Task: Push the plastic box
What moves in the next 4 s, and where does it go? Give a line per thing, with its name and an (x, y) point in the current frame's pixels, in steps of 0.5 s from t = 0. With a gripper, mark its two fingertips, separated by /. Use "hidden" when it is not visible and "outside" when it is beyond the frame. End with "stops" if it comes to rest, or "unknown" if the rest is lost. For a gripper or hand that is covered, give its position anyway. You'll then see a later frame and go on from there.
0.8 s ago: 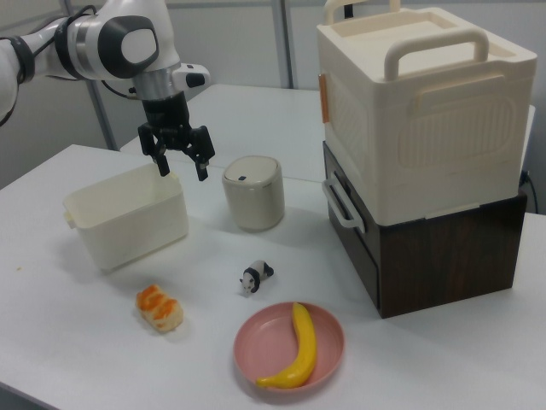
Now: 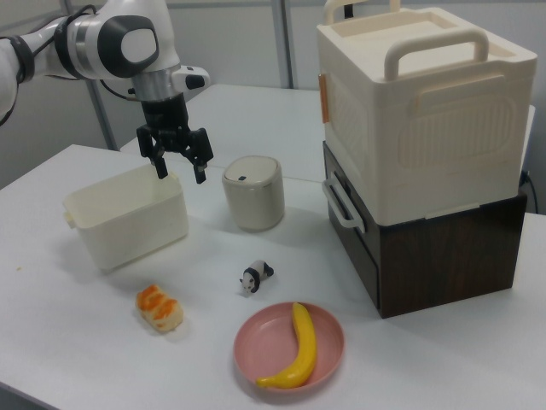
white plastic box: (128, 217) (128, 217) (128, 217) (128, 217) (128, 217) (127, 216) (126, 214) (125, 212) (121, 207)
gripper: (201, 182)/(166, 178) (202, 182)/(167, 178) (202, 182)/(167, 178) (202, 183)/(167, 179) (198, 188)/(162, 185) (184, 195)/(141, 201) (163, 204)/(123, 215) (151, 210)/(114, 223) (148, 206)/(112, 219)

